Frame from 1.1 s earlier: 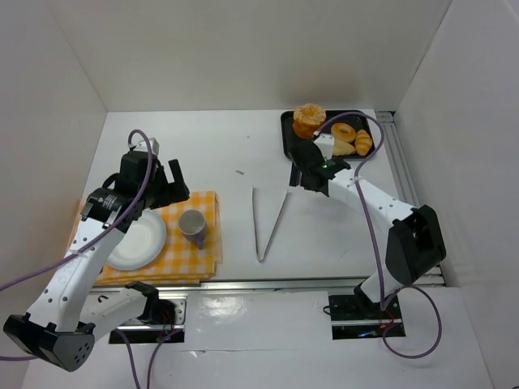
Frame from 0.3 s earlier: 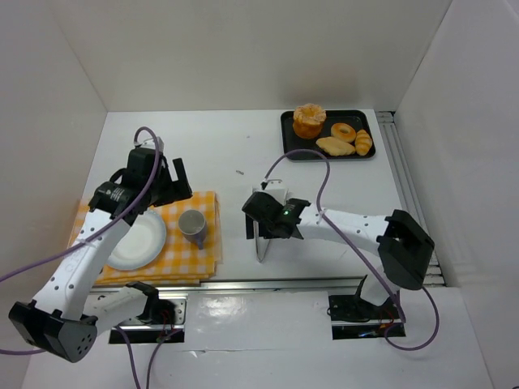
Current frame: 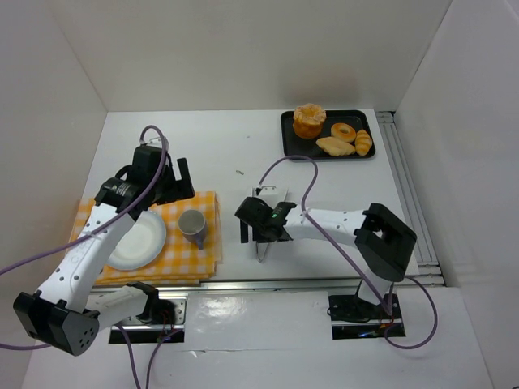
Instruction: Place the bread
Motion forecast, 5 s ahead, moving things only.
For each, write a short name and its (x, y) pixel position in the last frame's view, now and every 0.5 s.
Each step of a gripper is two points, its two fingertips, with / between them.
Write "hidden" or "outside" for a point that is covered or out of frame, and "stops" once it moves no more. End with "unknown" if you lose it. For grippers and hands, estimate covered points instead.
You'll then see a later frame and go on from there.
large round orange bread: (309, 121) (309, 121) (309, 121) (309, 121) (309, 121) (309, 121) (309, 121) (303, 119) (251, 103) (186, 117) (129, 203)
metal tongs: (266, 222) (264, 217) (261, 213) (299, 158) (332, 135) (337, 121) (332, 119) (323, 118) (279, 106) (223, 117) (164, 189)
robot's left gripper: (164, 196)/(192, 190) (167, 195)/(195, 190) (165, 187)/(194, 183) (153, 171)/(183, 167) (179, 163)/(206, 164) (180, 166)/(206, 168) (171, 162)/(199, 163) (168, 165)/(196, 165) (151, 151)/(182, 149) (126, 132)/(157, 122) (103, 115)/(137, 103)
robot's right gripper: (248, 237)/(275, 236) (252, 230)/(275, 229) (259, 220)/(264, 220) (289, 158)/(296, 159) (331, 136)/(340, 139) (334, 119)/(344, 124) (329, 120)/(340, 125) (328, 124)/(330, 125) (317, 108)/(320, 109) (216, 123)/(220, 123) (166, 195)/(170, 194)

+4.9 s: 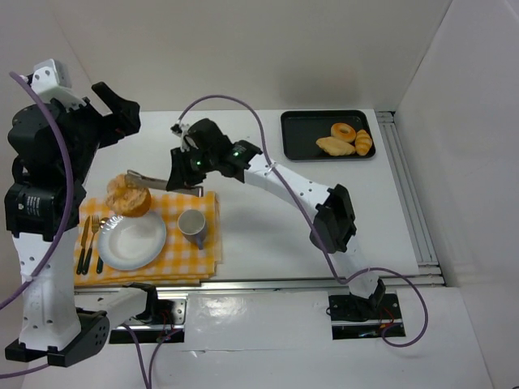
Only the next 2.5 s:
large round orange bread: (128, 196) (131, 231) (131, 236) stops
metal tongs: (164, 184) (163, 213) (162, 207) (220, 193) (250, 204) (263, 217)
robot's left gripper: (103, 114)/(137, 103) (110, 123)/(143, 112) (112, 123)/(145, 113) (116, 124)/(149, 114) (130, 136)/(160, 127) (135, 142)/(165, 133)
robot's right gripper: (168, 188)/(171, 187) (168, 216)/(171, 215) (166, 211)/(177, 207) (213, 190)/(226, 187) (258, 218)/(277, 213) (261, 188)/(288, 187)

